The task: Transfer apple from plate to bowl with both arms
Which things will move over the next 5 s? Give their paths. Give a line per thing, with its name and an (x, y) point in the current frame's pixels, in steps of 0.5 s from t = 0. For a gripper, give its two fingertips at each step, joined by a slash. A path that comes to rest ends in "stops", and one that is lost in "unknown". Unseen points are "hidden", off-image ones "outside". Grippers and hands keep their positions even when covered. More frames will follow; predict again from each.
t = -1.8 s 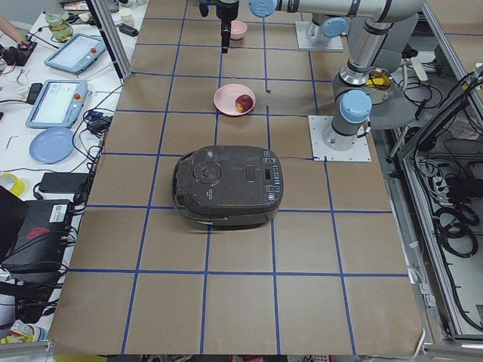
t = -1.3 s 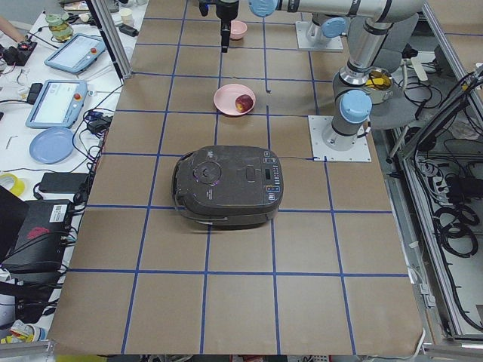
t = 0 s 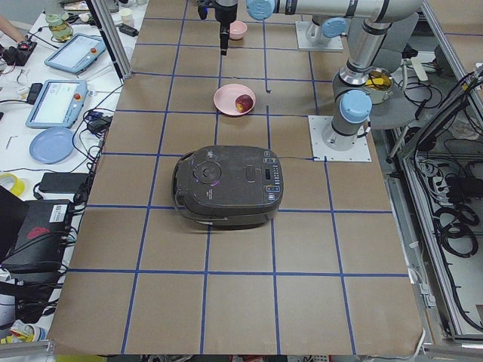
red apple: (244, 103) (244, 103) (244, 103) (244, 103) (244, 103) (244, 103) (244, 103) (244, 103) (243, 101) (236, 89) (230, 76)
small pink bowl: (236, 30) (236, 30) (236, 30) (236, 30) hidden hidden (236, 30) (238, 30) (240, 32) (239, 41) (238, 50)
left gripper: (223, 55)/(224, 49) (223, 55)/(224, 49) (223, 56)/(223, 50) (227, 62)/(227, 56) (233, 78)/(233, 71) (237, 93)/(237, 85) (237, 100)/(238, 92) (238, 105)/(238, 97) (238, 106)/(238, 97) (232, 93)/(233, 84) (227, 81)/(228, 72)

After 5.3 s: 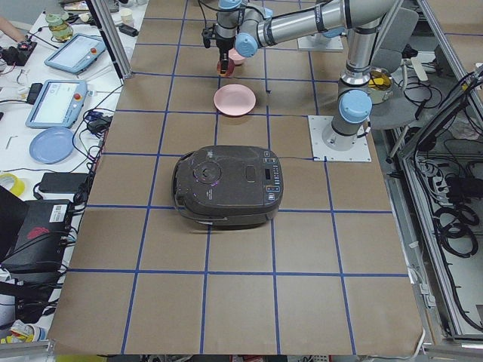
red apple: (226, 68) (229, 59) (235, 52) stops
left gripper: (223, 73)/(224, 64) (228, 65)/(228, 56) (236, 57)/(234, 49) (236, 57)/(235, 50) (237, 57)/(236, 50) (238, 57)/(237, 51) (231, 53)/(231, 47) (221, 67)/(221, 60) (212, 79)/(213, 73) (218, 71)/(219, 64) (224, 62)/(224, 55)

